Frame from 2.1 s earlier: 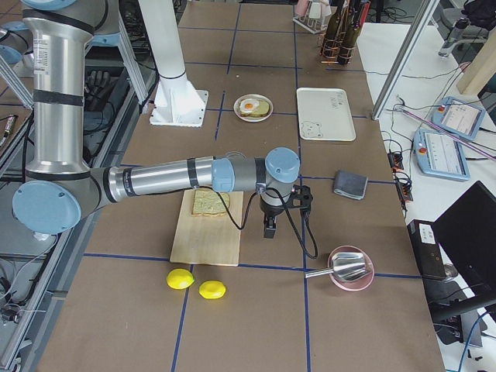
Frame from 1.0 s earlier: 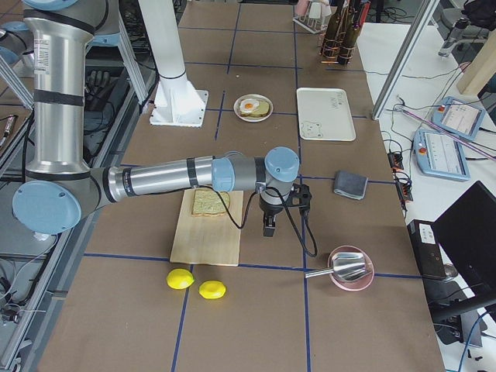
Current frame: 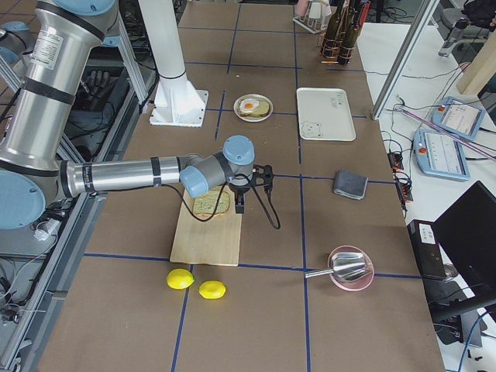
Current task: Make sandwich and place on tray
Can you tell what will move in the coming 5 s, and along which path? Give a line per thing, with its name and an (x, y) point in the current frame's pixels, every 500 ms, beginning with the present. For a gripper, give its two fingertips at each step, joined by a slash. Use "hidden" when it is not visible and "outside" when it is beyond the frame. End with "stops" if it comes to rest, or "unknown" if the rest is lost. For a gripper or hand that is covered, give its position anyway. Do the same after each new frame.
robot's right gripper: (241, 187)/(241, 210) (230, 188)/(229, 210) (219, 198)/(219, 219) (213, 206)/(211, 227) (211, 204)/(210, 221) (211, 208)/(210, 215) (210, 207)/(210, 211) (210, 205)/(210, 207) (215, 191)/(215, 193) (237, 164)/(237, 166) (262, 123)/(262, 125)

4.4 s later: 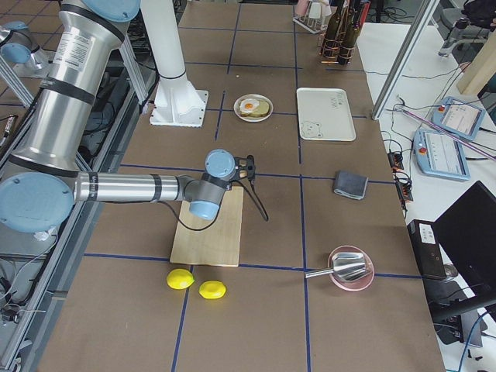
robot's left gripper: outside outside outside outside outside outside outside outside (274, 6)/(271, 8) (263, 42)/(263, 44) (249, 77)/(251, 80)
robot's right gripper: (229, 174)/(229, 176) (259, 130)/(259, 131) (264, 104)/(263, 105) (259, 99)/(259, 100) (254, 101)/(254, 102) (253, 102)/(253, 103) (253, 104)/(253, 105) (255, 98)/(252, 111) (267, 104)/(260, 122) (273, 131)/(265, 150) (267, 160)/(262, 182)

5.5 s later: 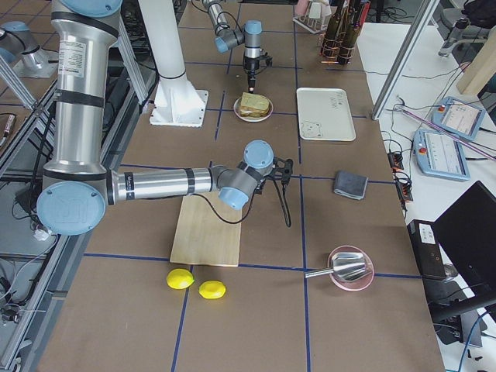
plain bread slice: (254, 102) (254, 102) (254, 102) (259, 103) (276, 103) (296, 104) (316, 105) (319, 106) stops
white plate with egg toast: (253, 108) (253, 108) (253, 108) (258, 108) (274, 109) (294, 110) (314, 111) (319, 112) stops
robot's left gripper: (250, 89)/(251, 91) (250, 93)/(251, 95) (251, 96)/(251, 97) (251, 96)/(251, 96) (255, 93)/(255, 93) (280, 100)/(281, 100) (303, 101)/(304, 101) (306, 102)/(307, 102) (304, 98)/(308, 98) (289, 77)/(293, 78) (278, 41)/(278, 43)
robot's right gripper: (266, 165)/(261, 187) (265, 166)/(260, 187) (263, 167)/(258, 189) (263, 167)/(258, 189) (263, 168)/(257, 190) (259, 171)/(254, 193) (257, 171)/(252, 193) (256, 170)/(251, 192) (256, 171)/(251, 193) (257, 172)/(252, 194) (257, 185)/(253, 207)

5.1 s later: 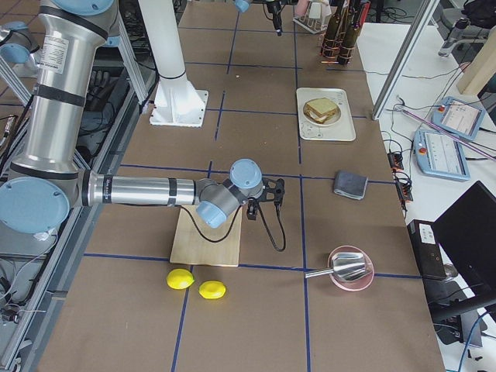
robot's left gripper: (279, 35)/(279, 38) outside/(280, 1) outside outside outside outside outside outside stops
robot's right gripper: (257, 187)/(254, 210) (260, 213)/(259, 238) (257, 221)/(256, 247) (257, 220)/(256, 245) (264, 220)/(267, 246) (260, 221)/(263, 248) (257, 223)/(260, 250) (253, 226)/(256, 253) (249, 227)/(252, 254) (250, 220)/(252, 246) (250, 218)/(253, 244)

